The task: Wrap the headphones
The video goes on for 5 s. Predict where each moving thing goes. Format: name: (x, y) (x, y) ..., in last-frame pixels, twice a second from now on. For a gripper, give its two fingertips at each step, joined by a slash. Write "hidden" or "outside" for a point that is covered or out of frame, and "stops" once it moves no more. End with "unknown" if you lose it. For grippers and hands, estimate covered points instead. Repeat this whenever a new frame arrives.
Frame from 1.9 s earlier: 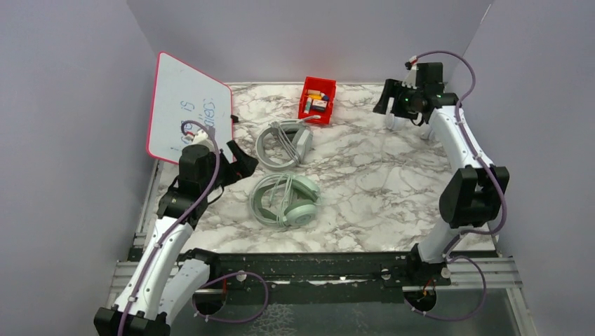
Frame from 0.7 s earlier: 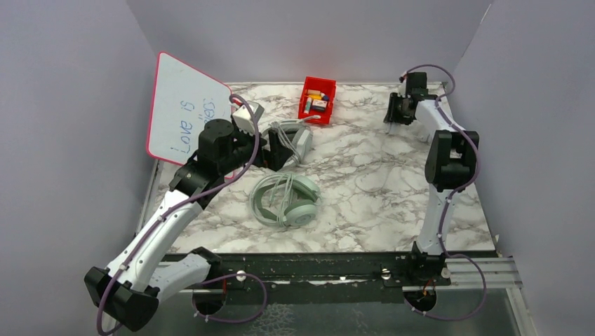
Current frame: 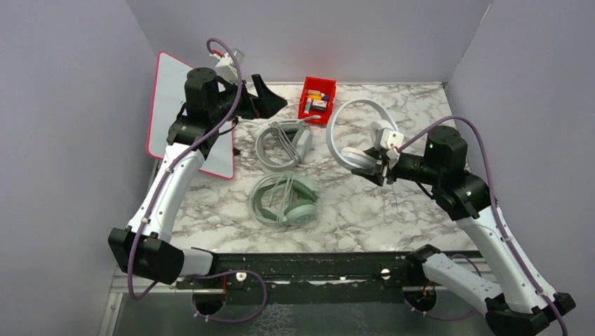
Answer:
white headphones with cable: (363, 136) (333, 156) (327, 148) (322, 141) (313, 124) (303, 105) (303, 102) (303, 100) (322, 136) (341, 181) (328, 172)
robot's left gripper: (269, 101)/(289, 102) (301, 130)/(317, 136) (308, 145)/(324, 150) (306, 142)/(307, 143) (279, 116)/(280, 116) (280, 99)/(281, 99) (283, 98)/(284, 98) (284, 95)/(285, 95) (305, 113)/(306, 113) (334, 153)/(334, 153) (322, 167)/(322, 168)
robot's right gripper: (352, 167)/(356, 154) (337, 188)/(336, 175) (334, 190)/(334, 177) (331, 187)/(333, 171) (361, 116)/(389, 102) (362, 161)/(368, 152) (355, 174)/(357, 163) (353, 182)/(355, 171) (353, 156)/(353, 154) (354, 122)/(354, 122) (361, 99)/(361, 99)

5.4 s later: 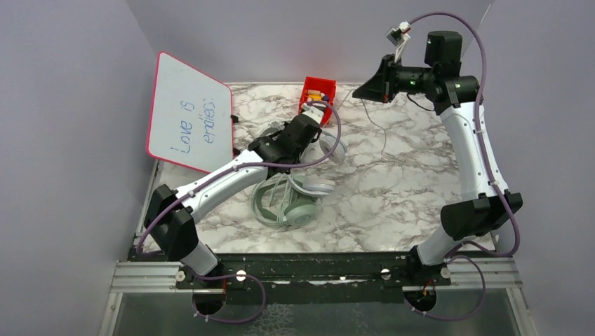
white headphones with cable: (316, 162) (334, 123) (351, 84) (352, 78) (349, 69) (349, 65) (348, 63) (347, 64) (347, 64) (348, 68) (350, 79)
robot's left gripper: (290, 145)/(290, 146) (293, 103)/(294, 103) (308, 76)/(309, 76) (311, 72)/(312, 72) (310, 66)/(311, 66) (309, 62)/(311, 62) (309, 60)/(310, 60) (308, 60)/(309, 60) (308, 61)/(309, 61) (305, 56)/(306, 56) (318, 68)/(319, 69)
robot's right gripper: (354, 94)/(354, 93) (352, 117)/(352, 117) (351, 124)/(351, 123) (352, 123)/(352, 123) (351, 134)/(352, 132) (346, 140)/(347, 139) (336, 154)/(338, 146) (325, 177)/(327, 161) (312, 180)/(313, 171) (324, 180)/(324, 180) (340, 172)/(340, 171)

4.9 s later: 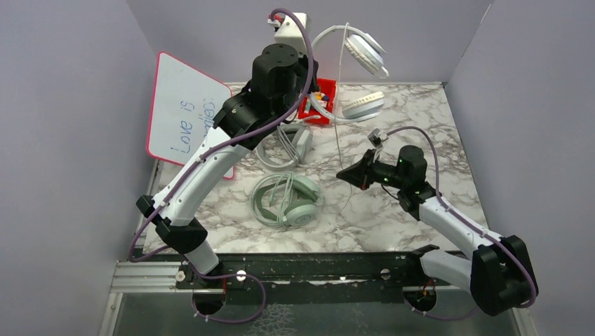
white headphones with cable: (350, 73) (344, 113) (333, 160) (332, 153) (333, 152) (334, 149) (338, 142) (343, 133) (355, 108) (353, 97) (351, 95)
robot's left gripper: (315, 63)/(316, 63) (325, 97)/(326, 98) (323, 129)/(324, 130) (317, 121)/(318, 122) (320, 117)/(320, 118) (322, 121)/(323, 121) (319, 121)/(320, 122) (320, 104)/(320, 104) (326, 87)/(327, 87) (328, 72)/(329, 73) (328, 76)/(329, 76)
robot's right gripper: (337, 174)/(338, 173) (345, 156)/(345, 156) (355, 137)/(356, 136) (364, 120)/(365, 119) (375, 118)/(378, 117) (381, 106)/(384, 106) (392, 101)/(392, 101) (376, 104)/(376, 104) (359, 109)/(360, 109) (355, 120)/(356, 120) (365, 128)/(365, 128)

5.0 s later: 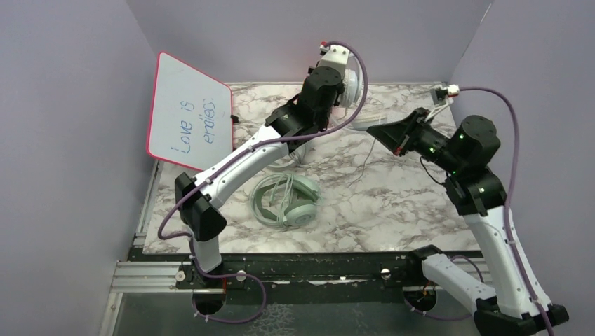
white headphones with cable: (351, 95) (312, 103) (285, 94) (284, 106) (305, 127) (320, 140) stops
robot's left gripper: (327, 78)/(328, 78) (275, 81)/(276, 82) (258, 78)/(259, 78) (242, 93)/(243, 93) (290, 113)/(291, 113) (296, 119)/(297, 119) stops
robot's right gripper: (371, 126)/(371, 126) (406, 128)/(407, 128) (417, 164)/(417, 164) (408, 140)/(430, 148) (319, 128)/(333, 122) (305, 130)/(326, 125) (329, 132)/(350, 128) (315, 131)/(338, 127) (306, 133)/(330, 126) (332, 129)/(354, 123) (344, 125)/(369, 113)

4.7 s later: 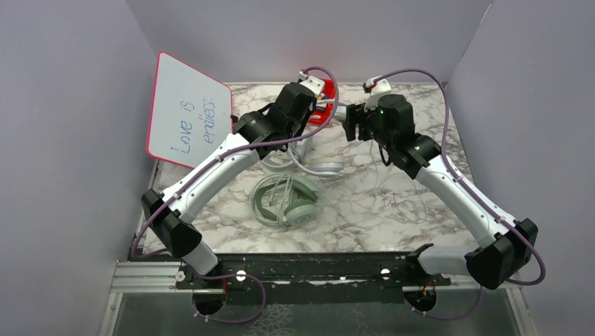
white headphones with cable: (317, 139) (320, 138) (320, 114) (320, 93) (318, 84) (316, 71) (316, 57) (308, 48) (294, 39) (293, 31) (318, 57)
robot's left gripper: (296, 124)/(297, 124) (296, 122)/(297, 122) (291, 114)/(291, 114) (287, 95)/(288, 95) (287, 91)/(288, 91) (290, 81)/(291, 81) (294, 75)/(295, 75) (290, 66)/(291, 66) (271, 64)/(272, 63) (272, 53)/(272, 52) (296, 65)/(297, 65)
robot's right gripper: (346, 122)/(368, 116) (343, 128)/(368, 116) (356, 147)/(375, 138) (366, 151)/(385, 150) (346, 170)/(358, 163) (338, 171)/(345, 162) (336, 166)/(342, 156) (335, 164)/(340, 155) (339, 158)/(339, 158) (317, 173)/(317, 173) (325, 165)/(326, 165)

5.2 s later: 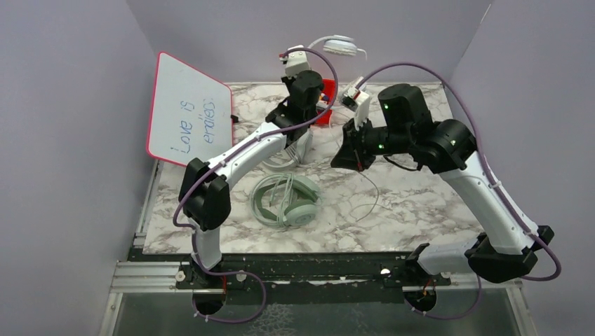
white headphones with cable: (330, 74) (333, 108) (327, 123) (318, 139) (305, 119) (296, 106) (302, 105) (311, 119) (326, 154) (331, 165) (328, 160)
robot's left gripper: (300, 74)/(301, 74) (299, 98)/(300, 98) (302, 108)/(302, 109) (290, 123)/(291, 124) (275, 108)/(276, 108) (267, 101)/(268, 101) (275, 91)/(276, 91) (296, 108)/(297, 109) (327, 144)/(327, 144) (320, 150)/(321, 151) (309, 141)/(310, 142)
robot's right gripper: (332, 163)/(333, 163) (344, 144)/(345, 143) (361, 117)/(361, 116) (418, 105)/(419, 105) (372, 139)/(394, 136) (350, 154)/(355, 135) (334, 168)/(334, 150) (335, 152)/(335, 152) (333, 131)/(333, 130) (344, 118)/(344, 118) (358, 113)/(358, 113)

